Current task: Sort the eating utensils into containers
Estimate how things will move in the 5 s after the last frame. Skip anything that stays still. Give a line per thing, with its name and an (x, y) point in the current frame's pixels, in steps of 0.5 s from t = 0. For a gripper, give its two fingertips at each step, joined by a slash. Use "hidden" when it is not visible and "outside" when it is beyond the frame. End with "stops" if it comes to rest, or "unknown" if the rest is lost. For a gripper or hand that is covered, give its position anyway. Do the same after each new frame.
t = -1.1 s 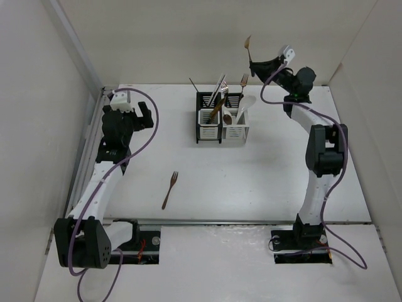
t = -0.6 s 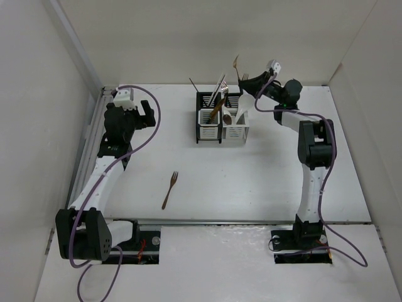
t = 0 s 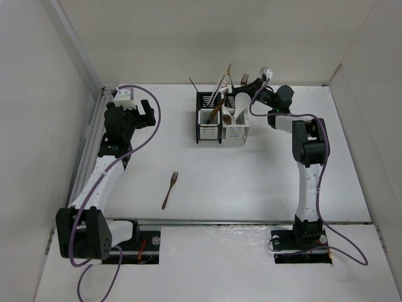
gold fork with dark handle: (232, 82) (221, 101) (219, 103) (219, 104) (219, 104) (219, 104) (219, 104) hidden hidden hidden (219, 104)
brown wooden fork: (170, 189) (170, 189) (170, 189) (170, 189) (170, 189) (172, 176) (177, 153) (208, 95) (233, 78) (234, 93) hidden
robot's left gripper: (130, 110)/(153, 109) (130, 109)/(153, 108) (158, 136)/(173, 146) (165, 175)/(174, 190) (163, 185)/(171, 198) (167, 191)/(168, 192) (176, 155)/(177, 156) (221, 70)/(222, 71) (236, 79)/(237, 80) (233, 84)/(236, 86) (223, 68)/(236, 78)
robot's right gripper: (233, 91)/(233, 90) (233, 95)/(236, 89) (244, 83)/(254, 74) (276, 76)/(295, 70) (294, 108)/(318, 104) (317, 115)/(343, 116) (313, 111)/(339, 112) (285, 114)/(306, 110) (276, 114)/(296, 108) (279, 111)/(300, 105) (282, 108)/(307, 101)

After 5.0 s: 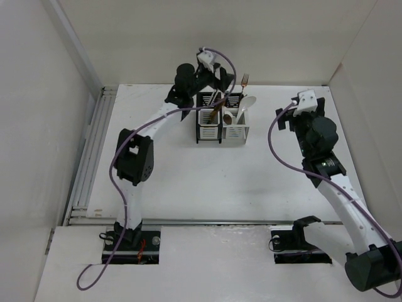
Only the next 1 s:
robot's left gripper: (220, 64)/(234, 74) (82, 71)/(112, 65) (93, 140)/(119, 131)
robot's right gripper: (281, 107)/(306, 101) (284, 120)/(308, 120) (301, 135)/(326, 142)

